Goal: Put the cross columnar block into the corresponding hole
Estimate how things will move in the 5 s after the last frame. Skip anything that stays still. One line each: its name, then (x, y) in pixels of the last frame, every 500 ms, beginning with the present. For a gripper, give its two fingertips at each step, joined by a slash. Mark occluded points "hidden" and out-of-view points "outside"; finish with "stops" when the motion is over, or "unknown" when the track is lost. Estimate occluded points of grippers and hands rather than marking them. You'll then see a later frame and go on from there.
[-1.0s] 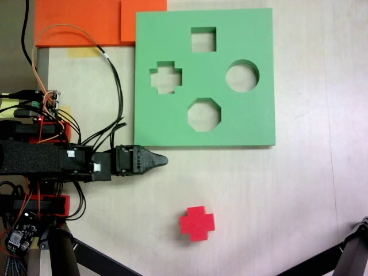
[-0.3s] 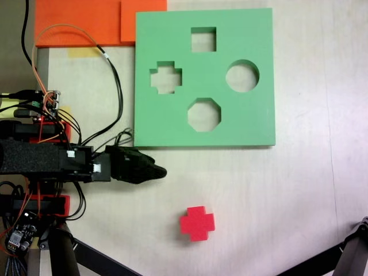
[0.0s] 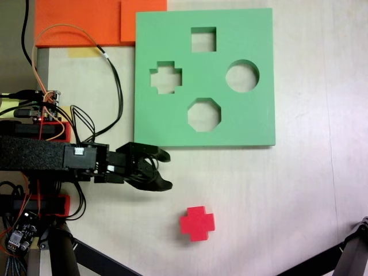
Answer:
red cross-shaped block: (197, 223) (197, 223) (197, 223) (197, 223) (198, 222) (197, 214) (184, 189) (161, 114) (160, 82) (163, 72) (165, 74)
gripper: (174, 185)/(172, 166) (168, 207)/(167, 175) (187, 241)/(183, 202) (194, 245)/(190, 207) (197, 249)/(194, 211) (200, 245)/(198, 212) (181, 216)/(180, 184) (153, 124)/(151, 93) (159, 97)/(156, 67) (155, 85)/(156, 55) (158, 87)/(158, 58)

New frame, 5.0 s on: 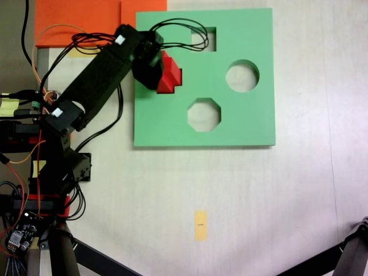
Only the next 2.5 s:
gripper: (158, 87)/(158, 58) (162, 87)/(156, 52) (173, 125)/(148, 111) (187, 165)/(166, 161) (173, 165)/(162, 163) (167, 166)/(154, 164)

